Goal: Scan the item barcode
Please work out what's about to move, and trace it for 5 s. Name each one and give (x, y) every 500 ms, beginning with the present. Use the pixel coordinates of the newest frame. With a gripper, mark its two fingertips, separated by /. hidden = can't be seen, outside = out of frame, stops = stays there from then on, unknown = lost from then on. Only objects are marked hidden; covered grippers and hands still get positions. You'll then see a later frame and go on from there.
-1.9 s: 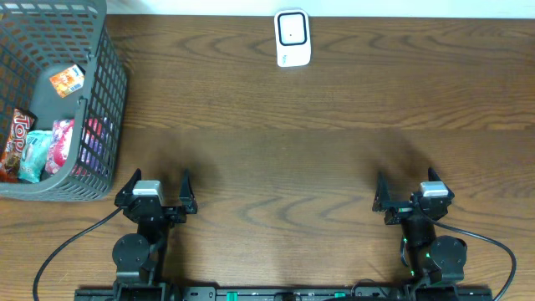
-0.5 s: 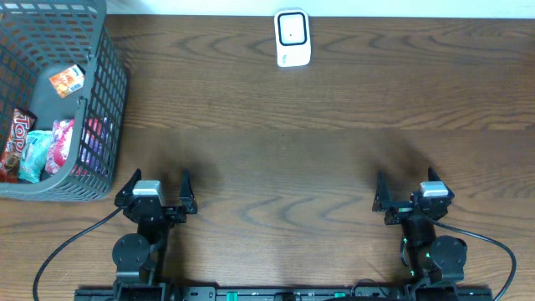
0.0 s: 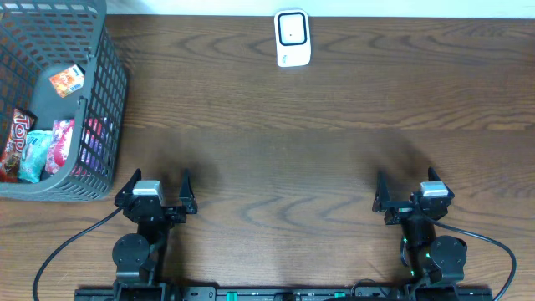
left gripper: (138, 170)/(186, 171) (138, 170)/(186, 171) (144, 168)/(190, 172) (161, 164)/(201, 177) (179, 160)/(212, 181) (162, 133)/(205, 162) (172, 80)/(216, 106) (88, 46)/(127, 76) outside outside (18, 79)/(45, 97)

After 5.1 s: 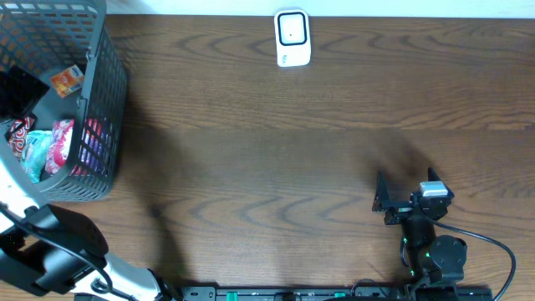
pink and purple packet: (77, 146) (77, 146) (77, 147) (75, 148) (72, 143) (54, 117) (50, 78) (168, 80) (268, 126) (292, 147) (294, 147)
left gripper: (18, 79)/(45, 97) (38, 91)/(66, 104) (53, 104)/(81, 113) (52, 121)/(76, 126) (55, 121)/(65, 124) (40, 96)/(48, 100) (39, 68)/(49, 74) (160, 72)/(165, 81) (263, 109)/(265, 117) (283, 126)/(298, 133) (291, 103)/(295, 125)

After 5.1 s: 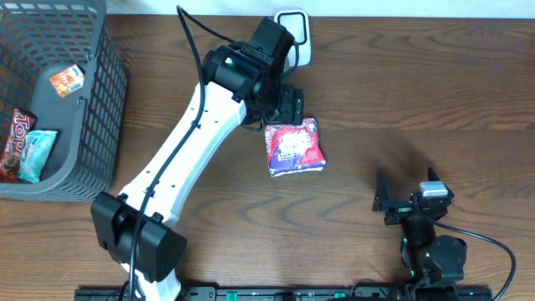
pink and purple packet: (294, 147) (294, 147) (294, 147) (295, 143) (297, 128) stops
left gripper: (293, 97)/(293, 123) (279, 147)/(279, 172) (281, 152)/(282, 175) (284, 152)/(286, 174) (291, 139)/(293, 159) (291, 133)/(294, 154) (265, 105)/(268, 134) (168, 65)/(184, 98) (53, 32)/(82, 64) (5, 51)/(32, 79) (17, 62)/(41, 82)

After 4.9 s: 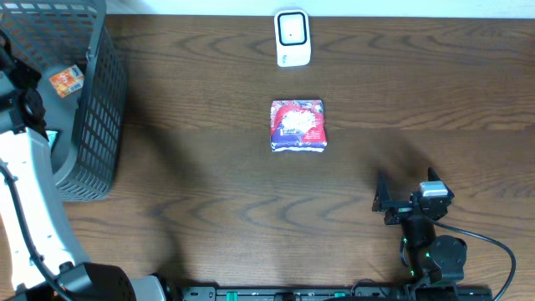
small orange packet: (67, 80) hidden hidden hidden hidden hidden hidden (5, 17) (98, 29) (211, 65) hidden
left gripper: (13, 62)/(38, 82) (30, 62)/(52, 84) (47, 63)/(65, 85) (64, 64)/(79, 87) (67, 70)/(77, 86) (69, 72)/(77, 85) (54, 61)/(64, 72) (18, 33)/(31, 40) (93, 34)/(109, 40) (209, 62)/(217, 74) (247, 92)/(248, 107)

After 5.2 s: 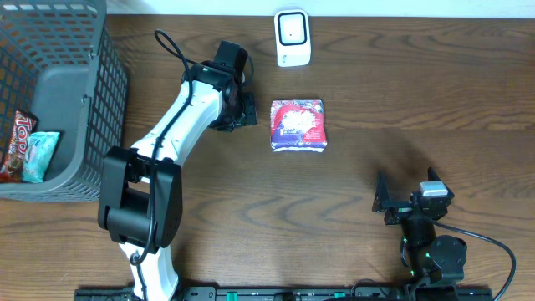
left gripper: (247, 103)/(248, 118) (250, 93)/(251, 108) (252, 82)/(253, 99) (253, 78)/(255, 94) (252, 84)/(254, 97) (251, 89)/(252, 96) (251, 93)/(252, 98) (252, 90)/(253, 95) (221, 69)/(223, 75) (141, 32)/(145, 39) (42, 68)/(47, 73)

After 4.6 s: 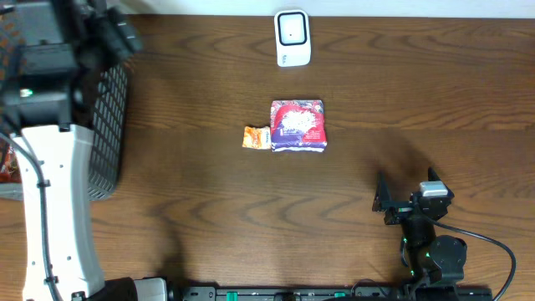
left gripper: (125, 25)/(130, 32) (22, 79)/(27, 84) (22, 85)/(27, 90) (28, 87)/(33, 92) (34, 90)/(39, 95) (37, 94)/(42, 100) (37, 97)/(43, 104) (44, 109)/(51, 119) (47, 122)/(56, 137) (46, 131)/(56, 148) (48, 134)/(58, 153)

